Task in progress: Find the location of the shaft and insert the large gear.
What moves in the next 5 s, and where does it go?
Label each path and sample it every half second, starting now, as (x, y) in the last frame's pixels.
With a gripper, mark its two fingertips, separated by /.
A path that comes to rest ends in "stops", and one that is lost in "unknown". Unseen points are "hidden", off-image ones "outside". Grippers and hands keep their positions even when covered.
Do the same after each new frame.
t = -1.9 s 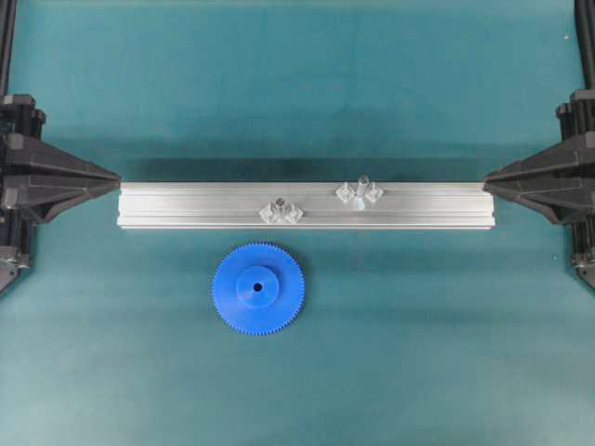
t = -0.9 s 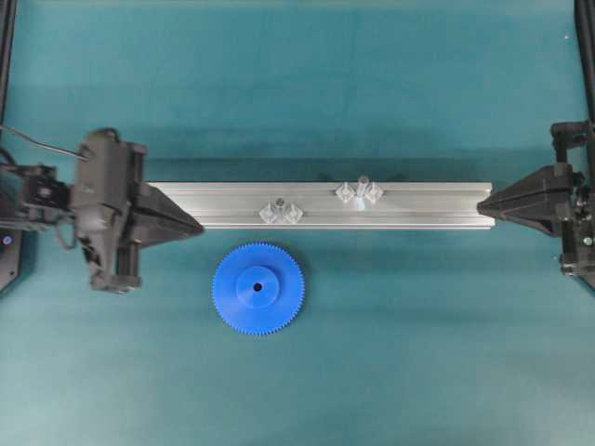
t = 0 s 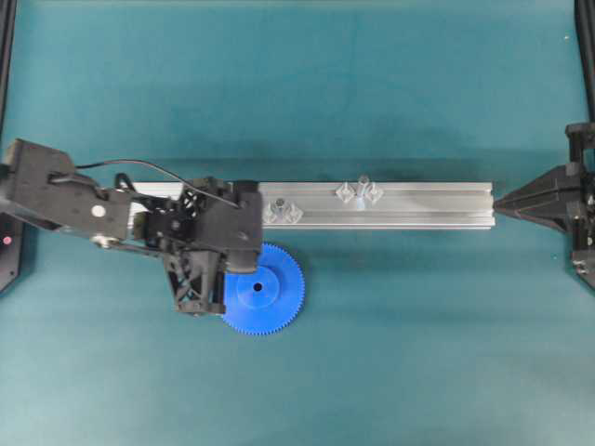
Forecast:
left gripper: (251, 272)/(252, 263) (254, 288)/(258, 261) (255, 301)/(262, 257) (255, 306)/(262, 258) stops

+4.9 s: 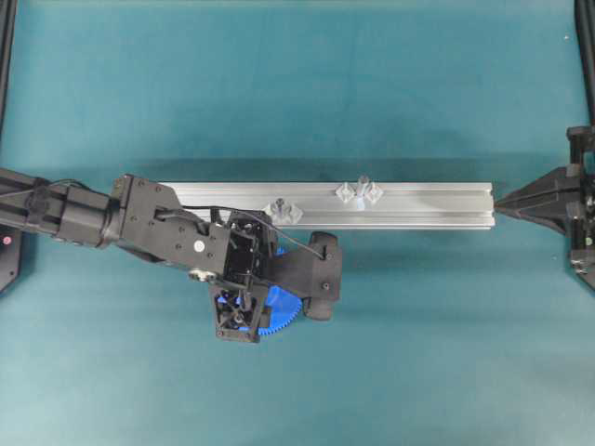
large blue gear: (258, 289) (258, 289) (259, 288) (282, 274) (304, 260) (326, 246) (348, 217) (367, 200) (377, 195) stops
left gripper: (254, 309)/(261, 268) (254, 309)/(261, 268) (256, 308)/(263, 267) (278, 296)/(285, 252) (301, 283)/(308, 238) (323, 269)/(330, 223) (346, 240)/(351, 194) (367, 223)/(368, 177) (378, 218)/(376, 172) stops

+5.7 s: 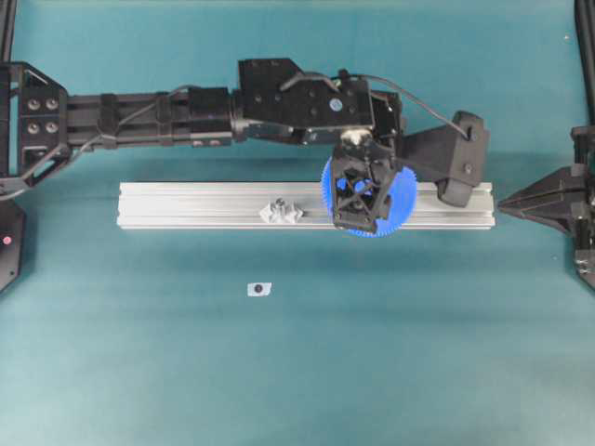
large blue gear: (369, 189) (365, 180) (363, 177) (363, 177) (364, 177) (364, 177) (364, 177) (364, 178) (362, 183) (361, 188) (361, 188)
left gripper: (371, 211)/(368, 166) (367, 202)/(364, 158) (365, 199)/(361, 154) (365, 199)/(361, 154) (366, 199)/(362, 154) (366, 199)/(363, 154) (366, 199)/(363, 154) (366, 199)/(363, 154) (366, 200)/(363, 154) (366, 201)/(363, 154) (365, 210)/(362, 158)

